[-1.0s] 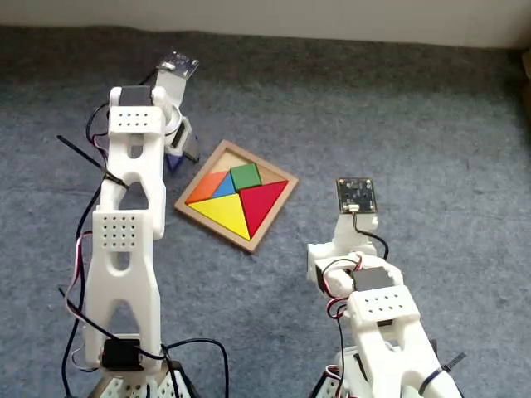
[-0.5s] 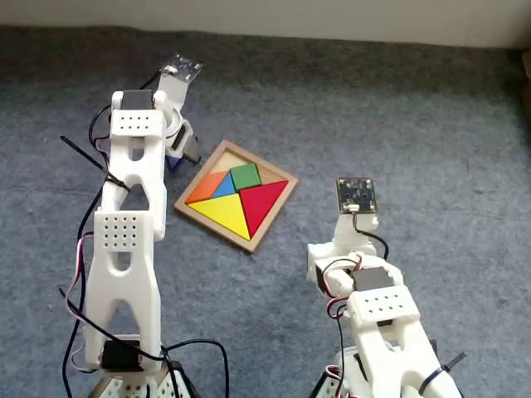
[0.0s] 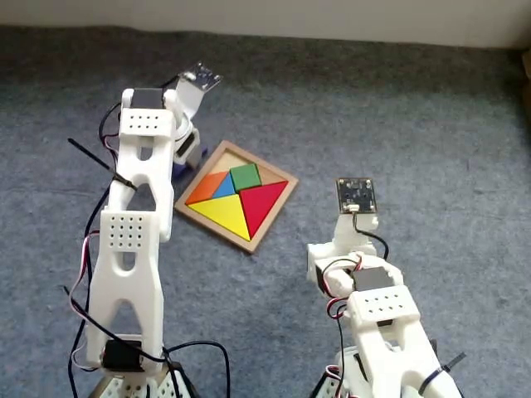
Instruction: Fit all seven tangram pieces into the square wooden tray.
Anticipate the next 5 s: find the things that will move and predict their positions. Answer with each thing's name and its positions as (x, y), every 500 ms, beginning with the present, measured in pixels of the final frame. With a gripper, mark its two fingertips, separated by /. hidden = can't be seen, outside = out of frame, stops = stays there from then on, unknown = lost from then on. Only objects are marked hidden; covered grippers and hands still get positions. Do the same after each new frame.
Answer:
purple triangle tangram piece: (185, 163) (194, 163) (204, 164) (212, 166) (217, 169) (217, 170) (213, 167) (216, 163) (216, 164) (216, 164) (228, 162)
left gripper: (178, 154)/(196, 169) (187, 155)/(204, 171) (197, 157)/(212, 173) (206, 158)/(220, 175) (211, 160)/(227, 178) (212, 157)/(226, 170) (210, 156)/(222, 167) (223, 159)/(236, 170) (205, 147)/(217, 155) (191, 154)/(202, 163) (207, 152)/(218, 160)

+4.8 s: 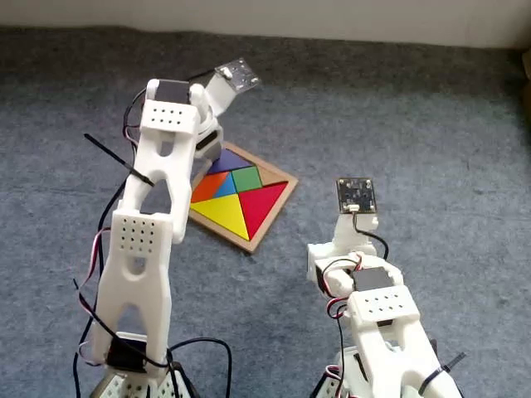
left gripper: (204, 153)/(215, 162) (211, 150)/(223, 158) (199, 131)/(213, 139) (193, 149)/(207, 158) (180, 184)/(196, 193) (160, 211)/(177, 218) (139, 236)/(157, 242) (127, 256)/(145, 261) (126, 266)/(146, 269) (129, 279)/(148, 281) (125, 284)/(144, 285)
right gripper: (325, 259)/(340, 257) (325, 259)/(340, 257) (325, 260)/(339, 258) (324, 260)/(339, 258) (324, 260)/(339, 258) (326, 254)/(339, 252) (329, 242)/(339, 241) (331, 228)/(339, 227) (331, 236)/(338, 235) (329, 274)/(337, 273) (329, 279)/(338, 278)

